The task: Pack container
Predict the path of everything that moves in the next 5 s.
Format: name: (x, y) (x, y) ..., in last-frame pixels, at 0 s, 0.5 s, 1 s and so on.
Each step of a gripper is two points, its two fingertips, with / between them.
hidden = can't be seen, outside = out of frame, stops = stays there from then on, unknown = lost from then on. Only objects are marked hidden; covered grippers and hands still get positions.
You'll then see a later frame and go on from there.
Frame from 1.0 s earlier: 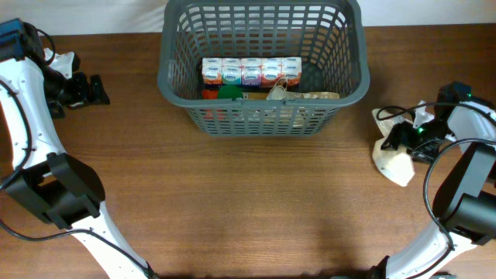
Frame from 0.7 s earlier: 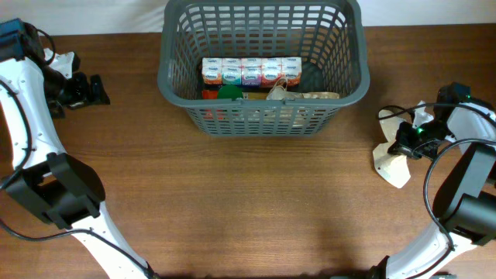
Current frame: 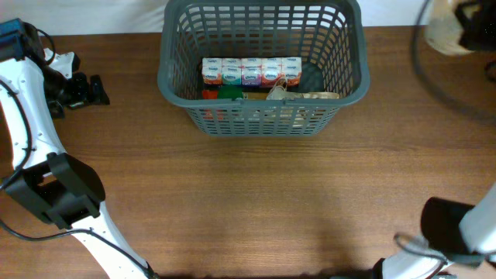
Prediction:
cream plastic food bag: (448, 23) (281, 27) (258, 62) (264, 77) stops
robot's right gripper: (453, 3)/(453, 3) (281, 25)/(281, 25) (259, 68)/(262, 67) (259, 65)/(286, 55) (334, 29)/(351, 21) outside (405, 156)/(439, 156) (361, 134)/(413, 133) (370, 127)/(424, 129) (380, 155)/(423, 166) (364, 166)/(403, 174)

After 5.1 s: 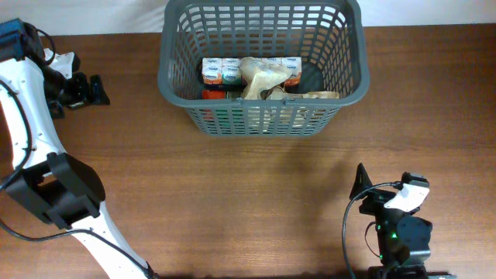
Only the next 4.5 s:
robot's left gripper: (76, 107)/(112, 103) (76, 107)/(112, 103) (76, 107)/(112, 103) (76, 106)/(112, 102) (50, 72)/(100, 75) (80, 73)/(139, 85) (132, 160)/(178, 169) (144, 169)/(185, 180) stops

